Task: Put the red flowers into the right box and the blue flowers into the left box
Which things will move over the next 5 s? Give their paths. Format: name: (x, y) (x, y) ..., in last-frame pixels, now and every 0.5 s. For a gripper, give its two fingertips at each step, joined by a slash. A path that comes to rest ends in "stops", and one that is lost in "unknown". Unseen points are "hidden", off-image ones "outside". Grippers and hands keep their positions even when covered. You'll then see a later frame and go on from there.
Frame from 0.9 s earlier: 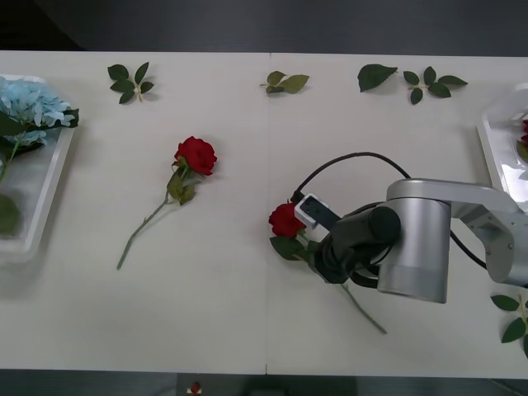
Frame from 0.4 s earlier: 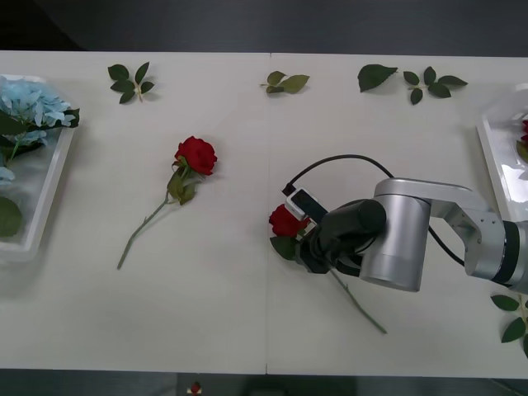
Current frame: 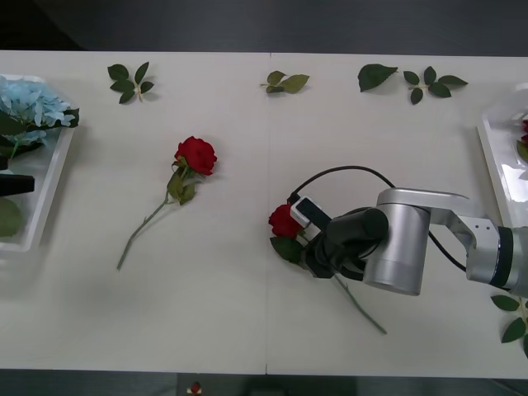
red rose with dark leaves: (315, 259) (315, 259) (310, 256) (427, 161) hidden hidden hidden hidden hidden hidden hidden
red rose with light leaves: (173, 190) (173, 190) (173, 190) (173, 190) (183, 182) (192, 175) (210, 159) (239, 130) (268, 100) (294, 87) (307, 95)
robot's left gripper: (35, 180)/(12, 162) (129, 168)/(98, 152) (174, 179)/(142, 157) (192, 186)/(160, 166) (187, 189)/(172, 179) (183, 190)/(182, 190) (200, 144)/(200, 144) (180, 78)/(180, 78) (259, 64)/(259, 64) (308, 80)/(308, 80) (317, 82)/(317, 83)
robot's right gripper: (302, 261)/(327, 236) (312, 249)/(316, 245) (311, 244)/(311, 244) (428, 156)/(428, 156) outside outside outside (483, 119)/(507, 113) (410, 132)/(425, 122) (310, 168)/(327, 150) (268, 176)/(290, 159)

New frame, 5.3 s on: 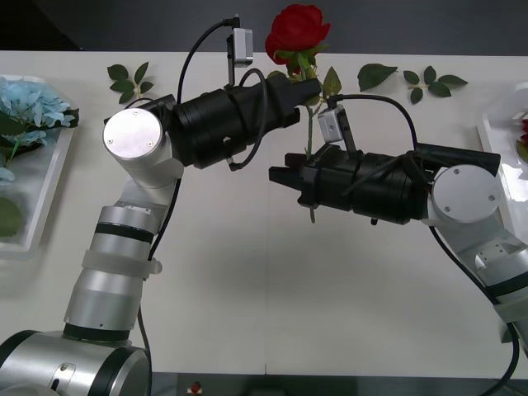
red rose with light leaves: (306, 94) (307, 93) hidden hidden hidden hidden hidden (517, 162) hidden hidden hidden
robot's left gripper: (317, 82)/(317, 82) (318, 82)/(317, 82) (272, 106)/(254, 108) (177, 164)/(169, 150) (171, 168)/(162, 138) (176, 162)/(168, 130) stops
robot's right gripper: (270, 169)/(283, 159) (282, 166)/(282, 165) (289, 167)/(290, 166) (440, 173)/(440, 173) outside outside outside (493, 166)/(518, 151) (424, 179)/(434, 142) (359, 210)/(360, 168) (345, 203)/(347, 160)

